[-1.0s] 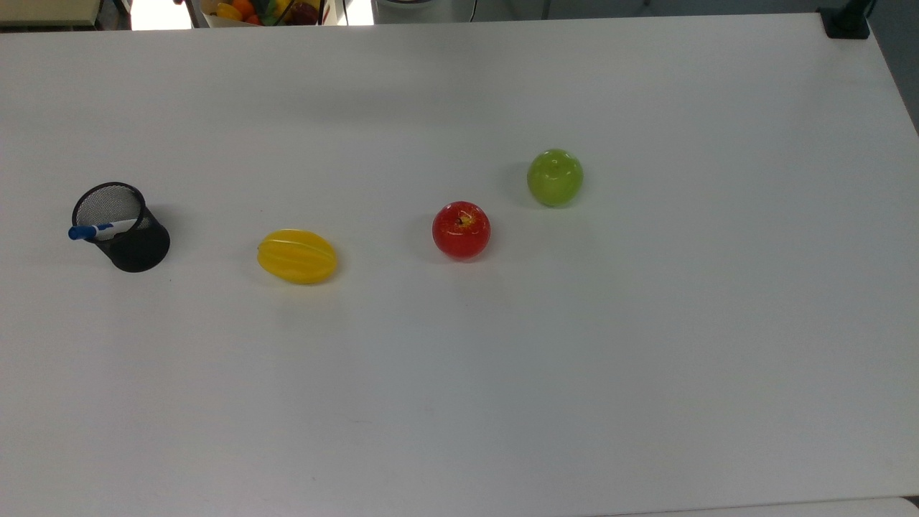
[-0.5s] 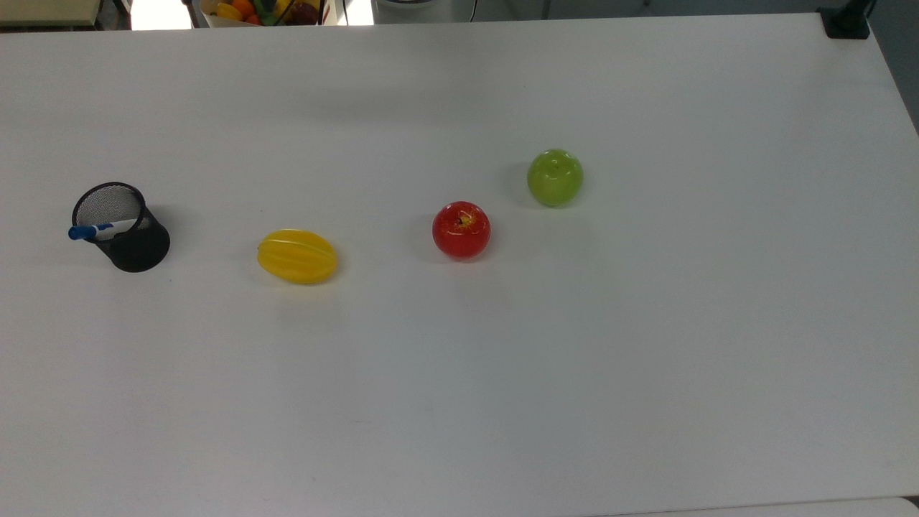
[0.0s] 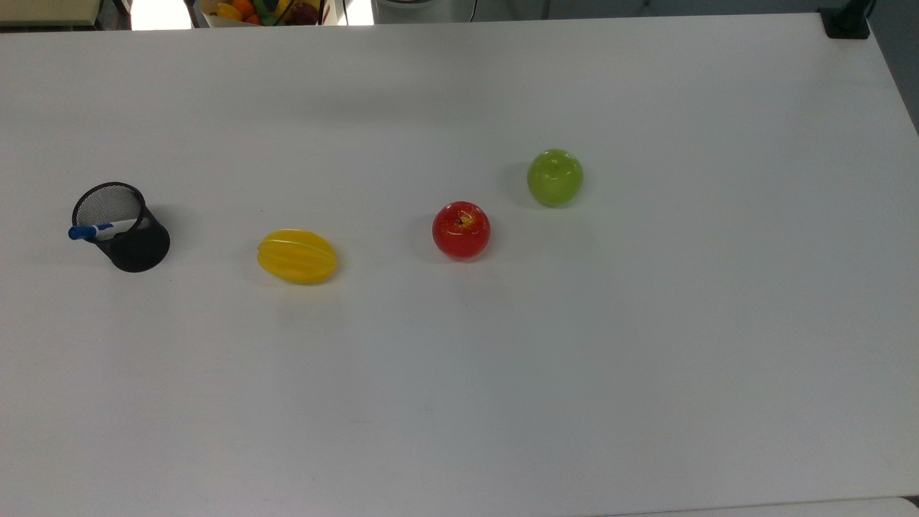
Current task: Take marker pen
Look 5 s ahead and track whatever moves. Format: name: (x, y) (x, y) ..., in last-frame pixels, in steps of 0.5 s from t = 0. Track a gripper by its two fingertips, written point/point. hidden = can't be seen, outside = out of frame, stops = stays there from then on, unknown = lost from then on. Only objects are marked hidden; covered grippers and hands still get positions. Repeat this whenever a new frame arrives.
gripper: (197, 4)/(271, 10) (206, 6)/(279, 9) (204, 6)/(277, 9) (190, 25)/(263, 30) (140, 68)/(210, 80) (70, 131)/(136, 152) (53, 178)/(102, 198) (56, 200)/(99, 216) (61, 218)/(99, 233) (64, 232)/(84, 241) (68, 235)/(80, 240)

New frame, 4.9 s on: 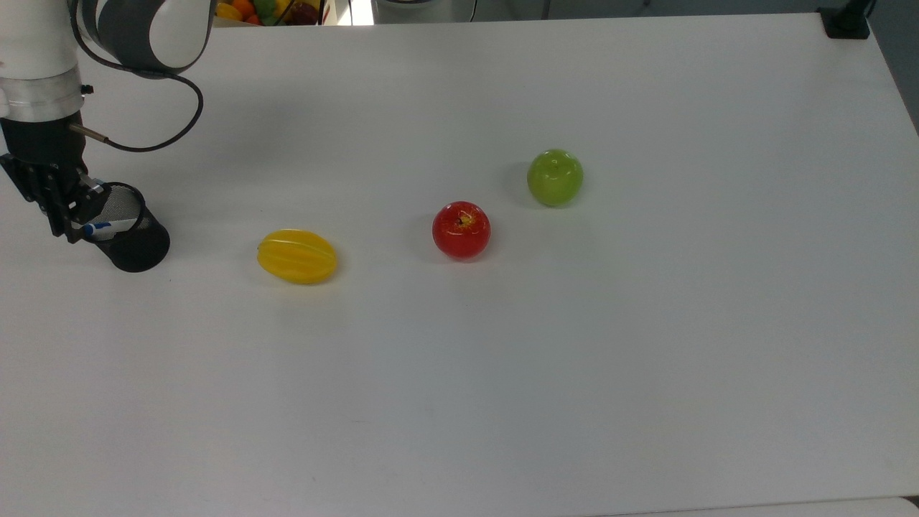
blue and white marker pen: (108, 227) (106, 227) (61, 204) (109, 164) (201, 131) (321, 128) (382, 155) (401, 177) (401, 188) (408, 189) (414, 190)
gripper: (66, 234)/(81, 241) (66, 235)/(77, 240) (11, 201)/(23, 206) outside (169, 140)/(182, 141) (309, 152)/(322, 152) (380, 197)/(392, 196) (399, 217)/(411, 216) (388, 223)/(415, 223) (361, 215)/(407, 218) (293, 142)/(364, 149)

